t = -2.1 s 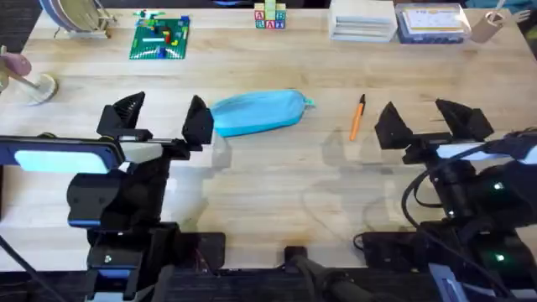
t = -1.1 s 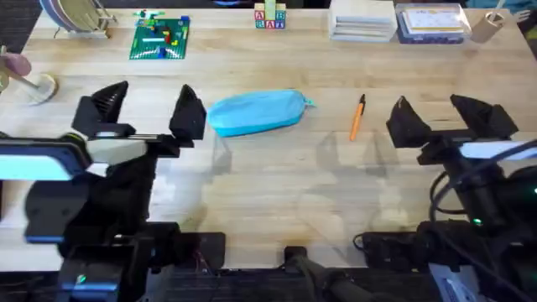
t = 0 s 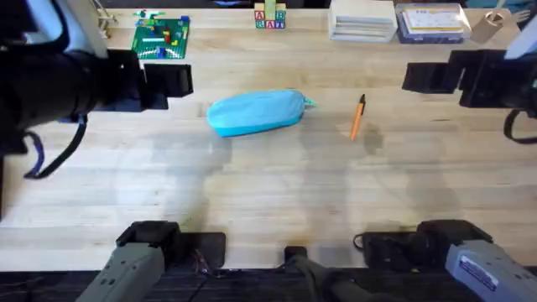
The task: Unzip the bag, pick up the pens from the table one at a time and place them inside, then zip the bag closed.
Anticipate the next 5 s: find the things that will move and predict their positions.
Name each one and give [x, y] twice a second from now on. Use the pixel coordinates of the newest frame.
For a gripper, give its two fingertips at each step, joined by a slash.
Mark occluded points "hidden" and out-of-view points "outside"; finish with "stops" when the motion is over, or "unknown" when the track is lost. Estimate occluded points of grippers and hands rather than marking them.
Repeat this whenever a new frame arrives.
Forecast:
robot's left gripper: [117, 77]/[175, 77] [139, 85]/[190, 85] [147, 89]/[194, 89] [173, 82]/[212, 100] [178, 75]/[210, 103] [187, 73]/[207, 111] [199, 78]/[210, 115] [204, 84]/[210, 117] [208, 82]/[215, 113] stops
robot's right gripper: [412, 75]/[464, 78] [391, 82]/[437, 84] stops

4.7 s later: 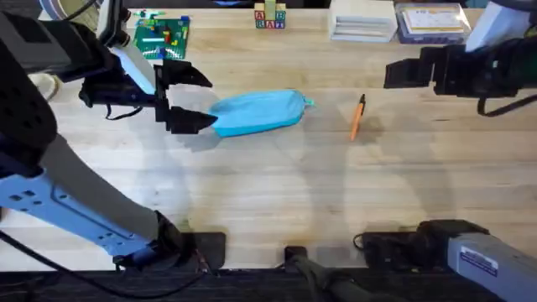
robot's left gripper: [211, 84]/[217, 113] [211, 84]/[217, 113] [213, 84]/[218, 108] [216, 96]/[216, 96] stops
robot's right gripper: [391, 82]/[437, 84] [391, 82]/[437, 84] [391, 82]/[437, 84] [391, 81]/[437, 84] [391, 82]/[437, 84] [381, 85]/[423, 81] [348, 106]/[371, 87] [343, 96]/[361, 68] [334, 107]/[345, 78] [324, 103]/[333, 76] [313, 108]/[319, 78]

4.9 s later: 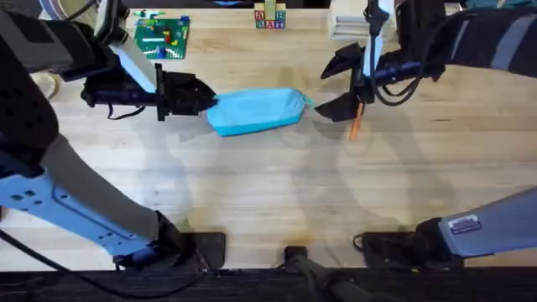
robot's right gripper: [315, 107]/[321, 77] [310, 113]/[315, 84] [305, 116]/[308, 89] [303, 118]/[306, 93] [302, 117]/[304, 94] [302, 113]/[304, 98] [302, 106]/[302, 106] [304, 102]/[304, 102] [310, 84]/[310, 84] [296, 87]/[296, 87] [280, 91]/[280, 91]

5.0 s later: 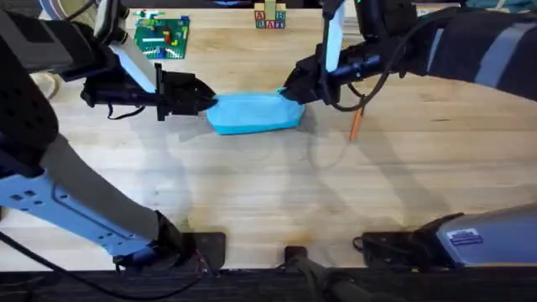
robot's left gripper: [216, 96]/[216, 96] [216, 96]/[216, 96] [216, 95]/[216, 96] [216, 95]/[216, 95] [216, 95]/[216, 95] [217, 95]/[217, 95] [217, 95]/[217, 95] [213, 81]/[220, 110] [214, 84]/[220, 112] [207, 74]/[211, 100] [193, 47]/[197, 74]
robot's right gripper: [280, 91]/[280, 91] [259, 96]/[259, 96] [244, 93]/[244, 93] [221, 94]/[221, 94] [215, 96]/[215, 96] [209, 125]/[213, 86] [208, 124]/[214, 84] [220, 116]/[230, 73] [251, 102]/[265, 60] [268, 90]/[285, 51] [268, 90]/[286, 51]

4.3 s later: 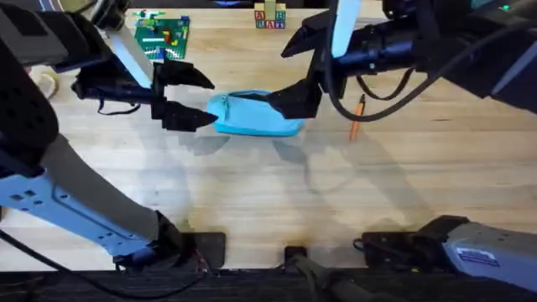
robot's left gripper: [213, 86]/[218, 112] [198, 57]/[201, 84] [185, 47]/[193, 66] [180, 52]/[191, 61] [169, 57]/[187, 61] [140, 72]/[179, 80] [127, 86]/[175, 90] stops
robot's right gripper: [264, 94]/[281, 54] [268, 90]/[286, 51] [268, 90]/[286, 51] [268, 90]/[285, 51] [268, 90]/[286, 51] [268, 90]/[286, 50] [303, 77]/[314, 61] [321, 91]/[321, 91] [312, 98]/[312, 98] [300, 101]/[300, 101] [291, 105]/[291, 105]

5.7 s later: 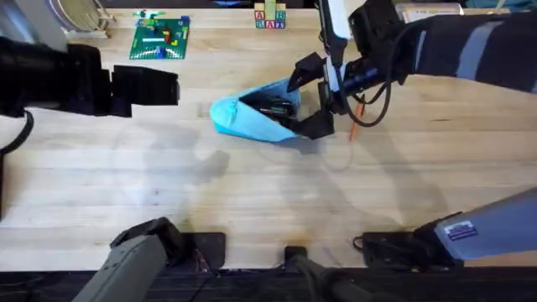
robot's right gripper: [289, 127]/[286, 92] [288, 127]/[287, 93] [294, 103]/[304, 66] [323, 78]/[355, 49] [352, 87]/[396, 72] [358, 93]/[402, 92] [357, 99]/[398, 105] [350, 108]/[388, 118] [342, 112]/[378, 123] stops

